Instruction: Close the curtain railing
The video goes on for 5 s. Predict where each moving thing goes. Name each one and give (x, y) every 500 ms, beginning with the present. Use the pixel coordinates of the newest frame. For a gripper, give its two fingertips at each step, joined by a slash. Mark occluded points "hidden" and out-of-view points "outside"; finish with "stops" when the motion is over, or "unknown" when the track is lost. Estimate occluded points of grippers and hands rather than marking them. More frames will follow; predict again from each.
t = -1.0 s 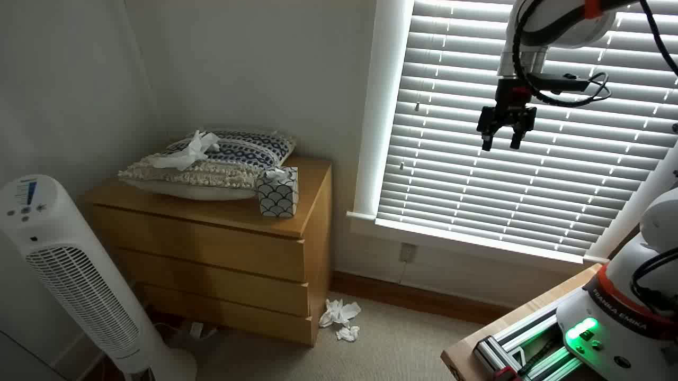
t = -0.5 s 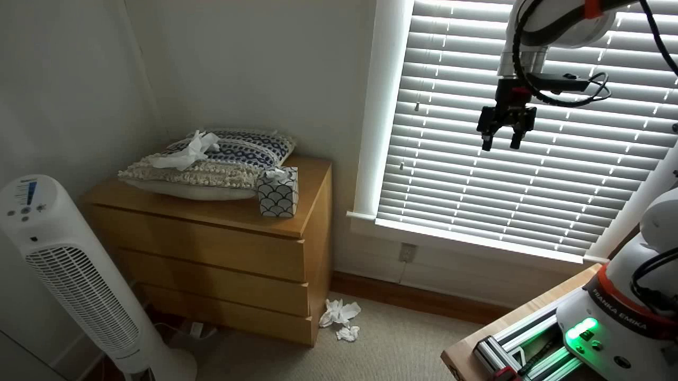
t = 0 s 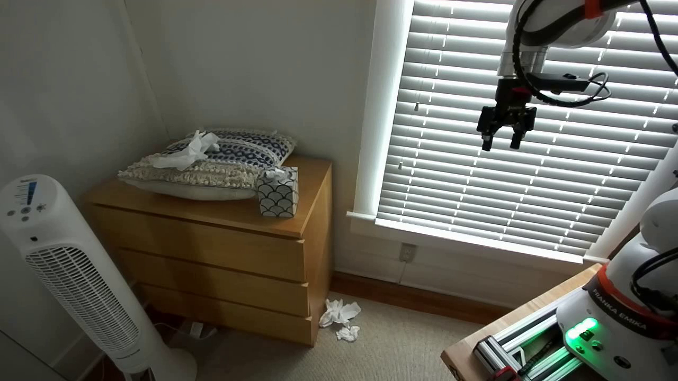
black robot gripper: (486, 150)/(515, 148) (464, 140)/(489, 135) (443, 129)/(462, 122) (423, 120)/(441, 115) (414, 117)/(431, 112) (412, 116)/(430, 111) (410, 115)/(424, 110) (407, 112)/(417, 108) (412, 117)/(419, 114) (418, 123)/(422, 121) (422, 134)/(425, 133)

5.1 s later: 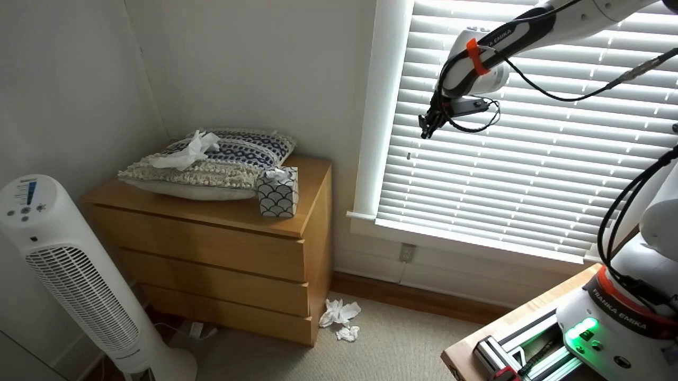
blind cord tassel: (409, 156) (404, 142) (406, 125) (414, 112) (417, 108) (411, 106) (412, 95) stops
black robot gripper: (423, 138)/(426, 137) (425, 155)/(428, 154) (421, 173)/(424, 172) (418, 183)/(422, 182) (417, 186)/(421, 185) (414, 186)/(418, 185) (412, 189)/(415, 188) (410, 190)/(413, 189) (411, 190)/(419, 186) (412, 189)/(425, 183) (414, 188)/(428, 181)

